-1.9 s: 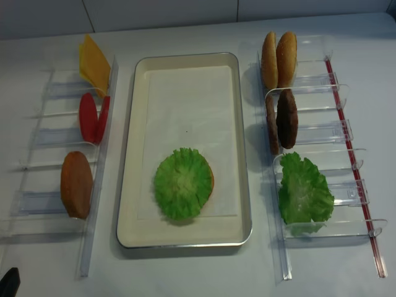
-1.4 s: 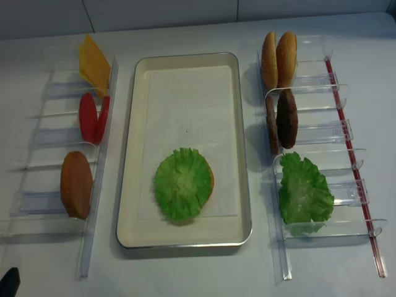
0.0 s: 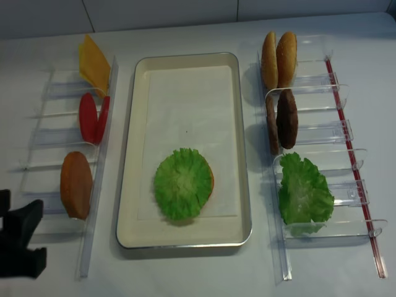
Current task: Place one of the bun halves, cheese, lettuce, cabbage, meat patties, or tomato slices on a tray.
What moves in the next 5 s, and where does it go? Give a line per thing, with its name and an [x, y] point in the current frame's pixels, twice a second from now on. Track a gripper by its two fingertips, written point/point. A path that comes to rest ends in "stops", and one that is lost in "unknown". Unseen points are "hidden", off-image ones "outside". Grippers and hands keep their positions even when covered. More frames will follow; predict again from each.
black robot gripper: [41, 201]/[7, 191] [86, 169]/[59, 159] [122, 139]/[100, 129] [121, 124]/[100, 117] [117, 120]/[98, 115] [114, 118]/[99, 115] [111, 117]/[101, 115] [110, 114]/[103, 113] [114, 106]/[107, 104] [122, 116]/[116, 115] [134, 138]/[127, 138]

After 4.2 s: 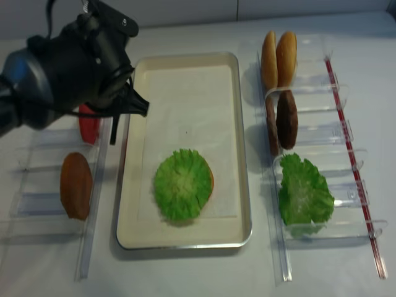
red tomato slice: hidden hidden hidden [147, 169] [163, 166] [179, 162] [188, 164] [186, 171] [190, 173] stops
black robot gripper: [116, 103]/[109, 101] [127, 125]/[120, 124] [138, 147]/[131, 148] [150, 163]/[143, 166] [162, 158]/[157, 161] [175, 152]/[170, 157] [182, 152]/[178, 158] [181, 159]/[177, 165] [184, 161]/[180, 167] [185, 162]/[180, 168] [190, 160]/[176, 171]

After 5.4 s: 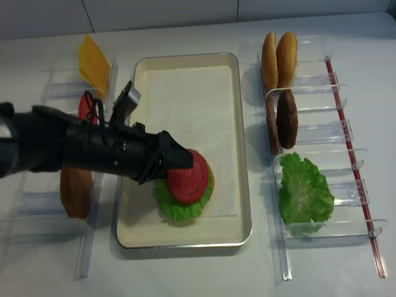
black robot gripper: [192, 160]/[173, 173] [177, 147]/[158, 153] [161, 134]/[142, 132] [136, 123]/[117, 117] [106, 110]/[86, 103] [80, 96]/[59, 94] [58, 149]/[36, 145] [36, 202]/[14, 195] [25, 244]/[0, 237] [31, 268]/[0, 264] [29, 271]/[0, 268]

